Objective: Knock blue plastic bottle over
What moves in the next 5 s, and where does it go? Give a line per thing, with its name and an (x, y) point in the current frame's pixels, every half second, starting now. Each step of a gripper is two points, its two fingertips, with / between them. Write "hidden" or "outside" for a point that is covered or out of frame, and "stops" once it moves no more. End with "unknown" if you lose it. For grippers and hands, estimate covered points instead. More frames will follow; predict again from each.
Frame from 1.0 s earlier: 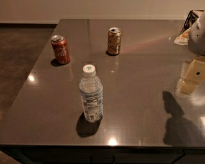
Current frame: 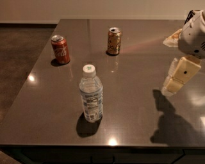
clear plastic bottle with blue label: (91, 94) (91, 94) (91, 94) (91, 94) (91, 94) (91, 95) (90, 96) (98, 87) (114, 77) (128, 76) (139, 76)
robot gripper: (164, 43)/(165, 94) (147, 47)/(148, 101) (127, 53)/(128, 112) (114, 57)/(114, 115) (100, 62)/(99, 119) (94, 67)/(89, 117) (89, 78)/(81, 107) (95, 69)/(89, 96) (109, 61)/(105, 84) (122, 63)/(121, 83) (132, 65)/(132, 85)

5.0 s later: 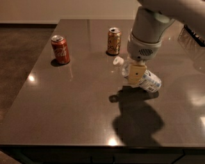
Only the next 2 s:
clear plastic bottle with blue label: (139, 76) (137, 75) (133, 78) (127, 81) (121, 85)
robot gripper: (132, 65)/(132, 85) (131, 66)/(131, 86) (128, 68)/(129, 91) (123, 71)/(126, 98) (119, 74)/(124, 105)

